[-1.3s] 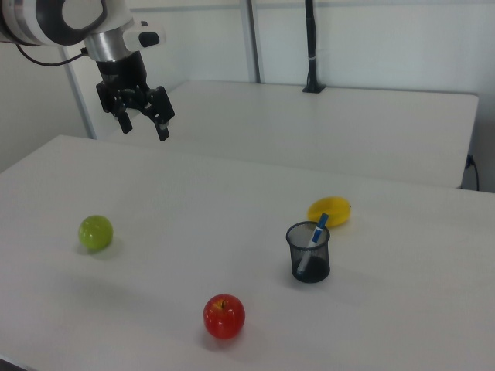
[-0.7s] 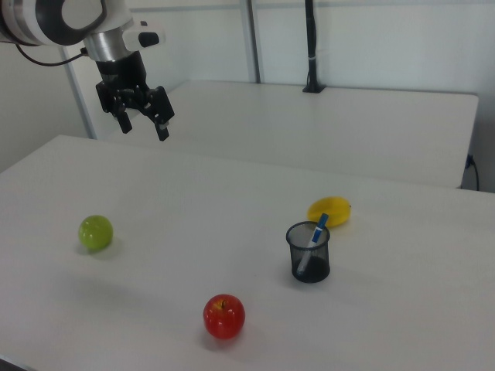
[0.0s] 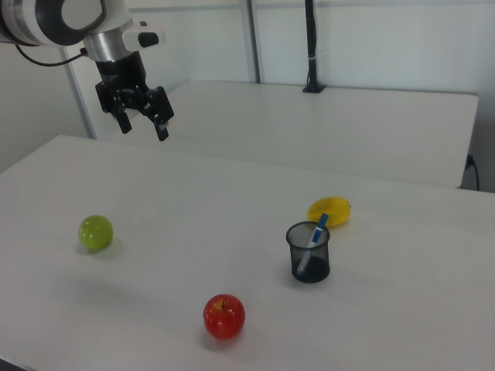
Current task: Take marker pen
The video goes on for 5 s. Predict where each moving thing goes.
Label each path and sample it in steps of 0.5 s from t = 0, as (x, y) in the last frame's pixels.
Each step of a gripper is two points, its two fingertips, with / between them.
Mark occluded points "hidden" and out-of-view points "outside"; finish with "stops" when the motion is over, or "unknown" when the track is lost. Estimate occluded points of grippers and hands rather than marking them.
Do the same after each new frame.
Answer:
blue and white marker pen: (312, 244) (312, 244) (312, 244) (312, 244) (312, 244) (312, 244) (313, 242) (316, 231) (320, 219) (301, 195) (265, 166)
gripper: (163, 138)/(130, 132) (179, 136)/(146, 129) (237, 129)/(205, 120) (288, 150)/(257, 139) (319, 180)/(290, 169) (335, 205)/(309, 195) (336, 217)/(315, 211) (335, 222)/(320, 218) (333, 214)/(327, 212) (331, 151)/(324, 150) (275, 135)/(269, 133)

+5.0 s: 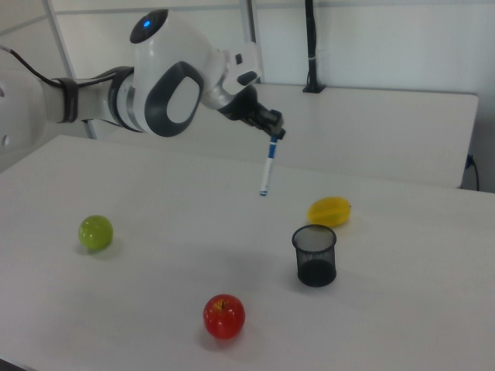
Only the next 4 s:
blue and white marker pen: (269, 165) (228, 181) (186, 198) (159, 212) (158, 221) stops
gripper: (282, 135)/(276, 133) (221, 144)/(215, 143) (189, 169)/(183, 166) (172, 195)/(167, 193) (176, 196)/(162, 190) (176, 180)/(149, 169) (143, 165)/(114, 155) (124, 153)/(96, 142) (158, 147)/(127, 136)

